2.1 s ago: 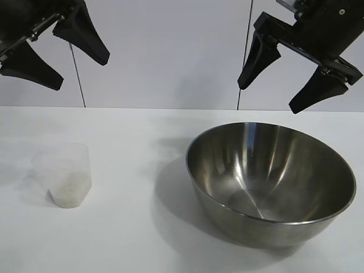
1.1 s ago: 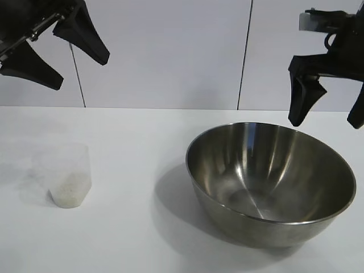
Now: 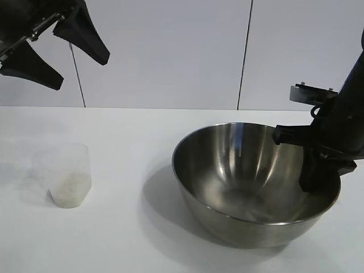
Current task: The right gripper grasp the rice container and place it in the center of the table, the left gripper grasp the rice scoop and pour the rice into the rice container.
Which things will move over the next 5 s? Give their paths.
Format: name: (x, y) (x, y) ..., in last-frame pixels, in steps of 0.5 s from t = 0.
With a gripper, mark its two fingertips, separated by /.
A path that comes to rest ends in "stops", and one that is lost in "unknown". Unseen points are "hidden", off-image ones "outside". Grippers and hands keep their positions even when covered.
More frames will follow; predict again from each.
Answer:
stainless steel bowl: (257, 184) (222, 173) (192, 170) (181, 173) stops
left gripper: (106, 61)/(60, 86) (106, 61)/(60, 86) (106, 62)/(60, 87) (106, 62)/(60, 87) (103, 52)/(58, 75) (95, 30)/(54, 46) (45, 35)/(44, 43) outside outside (16, 167)/(9, 179) (28, 178)/(21, 193)
right gripper: (307, 189)/(316, 188) (275, 180)/(285, 181) (245, 175)/(257, 175) (229, 170)/(248, 171) (221, 133)/(270, 149) (241, 68)/(296, 92) (241, 68)/(296, 93) (242, 70)/(298, 94) (245, 73)/(302, 95) (248, 77)/(305, 97) (248, 76)/(305, 97)

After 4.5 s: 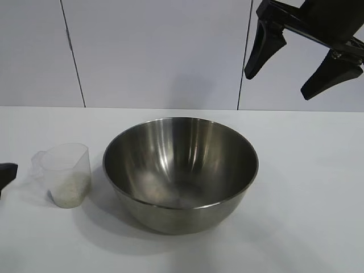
clear plastic measuring cup: (65, 174) (65, 174) (65, 174) (64, 170) (62, 167) (65, 147) (87, 106) (126, 101) (152, 126) (162, 120) (170, 107)
white rice: (71, 191) (71, 191) (71, 191) (68, 186) (65, 183) (66, 163) (87, 121) (123, 115) (151, 134) (164, 142) (176, 173)
left gripper: (16, 167)/(9, 179) (28, 179)/(21, 194) (40, 183)/(34, 201) (41, 166)/(41, 176) (42, 153)/(44, 157) (46, 128)/(48, 132) (70, 83)/(71, 87) (121, 73)/(122, 76) (164, 93)/(164, 97) (186, 89)/(183, 94) (202, 81)/(198, 87)

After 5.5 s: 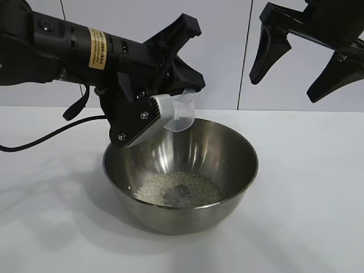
clear plastic measuring cup: (172, 109) (178, 86) (145, 66) (65, 101) (68, 142) (81, 158) (90, 163) stops
left gripper: (202, 82)/(198, 88) (189, 53)/(186, 60) (127, 33)/(126, 40) (44, 79)/(43, 84) (49, 123)/(49, 128) (61, 141)/(64, 146) (49, 145)/(76, 156) (32, 161)/(64, 175) (39, 124)/(44, 132) (39, 45)/(23, 55) (86, 49)/(35, 67)
right gripper: (253, 82)/(311, 100) (253, 82)/(311, 100) (251, 80)/(309, 99) (247, 77)/(305, 97) (242, 73)/(298, 95) (241, 73)/(298, 95) (241, 73)/(298, 95) (241, 73)/(298, 95) (241, 73)/(298, 95) (241, 73)/(298, 95) (236, 69)/(292, 94)

